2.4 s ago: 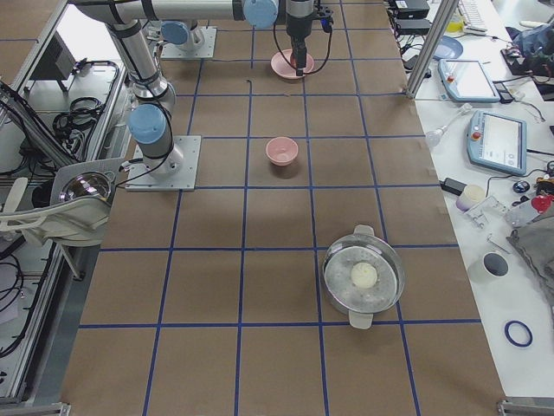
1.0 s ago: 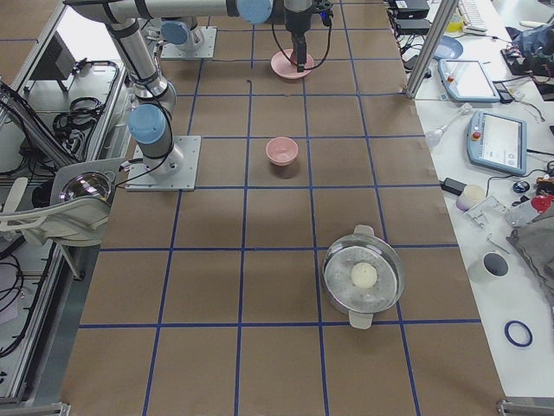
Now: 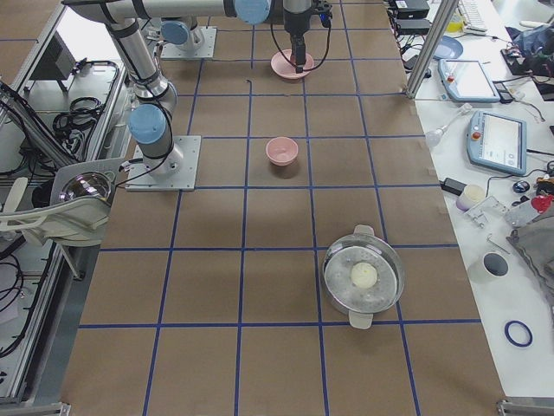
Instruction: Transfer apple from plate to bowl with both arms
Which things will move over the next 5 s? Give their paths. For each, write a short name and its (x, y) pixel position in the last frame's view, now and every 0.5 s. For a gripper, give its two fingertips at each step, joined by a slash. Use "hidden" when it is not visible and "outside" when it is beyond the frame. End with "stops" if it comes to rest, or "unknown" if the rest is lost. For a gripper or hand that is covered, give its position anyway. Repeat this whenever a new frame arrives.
small pink bowl: (281, 151) (281, 151) (281, 151) (281, 151) (281, 151) (281, 151) (281, 151) (281, 151) (281, 151) (281, 151) (285, 140)
right gripper: (299, 73)/(299, 67) (296, 73)/(296, 67) (292, 73)/(293, 67) (293, 74)/(294, 68) (294, 86)/(295, 79) (294, 117)/(296, 110) (294, 149)/(298, 141) (293, 164)/(297, 156) (290, 165)/(294, 159) (288, 166)/(291, 161) (291, 156)/(293, 152)
left gripper: outside outside outside outside outside outside (299, 50)/(299, 43) (299, 52)/(299, 46) (300, 56)/(300, 50) (300, 61)/(300, 54) (300, 62)/(300, 55)

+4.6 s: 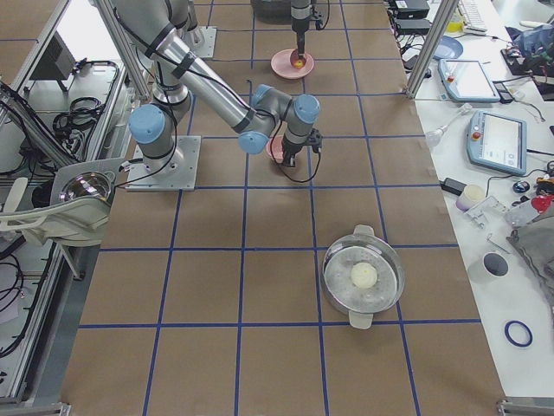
red-yellow apple: (298, 61) (298, 61) (298, 61) hidden hidden hidden hidden (290, 79) (287, 84) (284, 92) (280, 99)
small pink bowl: (281, 151) (286, 136) (289, 123) (286, 113) (283, 103) stops
right gripper: (287, 166)/(290, 162) (292, 153)/(295, 149) (294, 140)/(296, 136) (290, 130)/(292, 126) (286, 119)/(287, 116) (292, 114)/(294, 109) (300, 109)/(303, 103) (309, 105)/(312, 97) (312, 104)/(315, 95) stops
left gripper: (300, 62)/(300, 55) (300, 62)/(300, 55) (299, 62)/(299, 55) (299, 62)/(299, 55) (299, 62)/(299, 55) (297, 67)/(297, 60) (295, 74)/(295, 67) (292, 80)/(292, 73) (289, 88)/(289, 81) (286, 96)/(285, 89) (283, 102)/(283, 95)

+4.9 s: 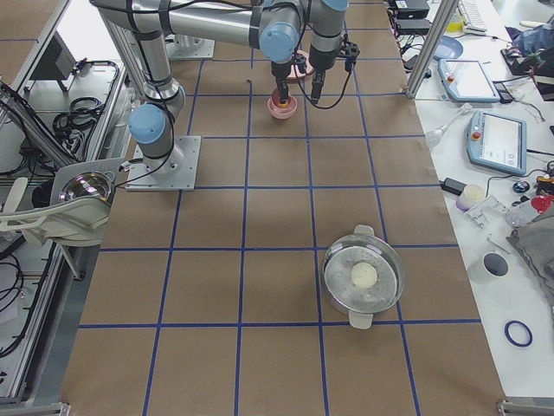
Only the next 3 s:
right gripper: (314, 104)/(317, 95) (314, 103)/(316, 94) (314, 101)/(316, 93) (313, 99)/(315, 91) (311, 97)/(314, 88) (307, 85)/(309, 77) (303, 71)/(304, 63)

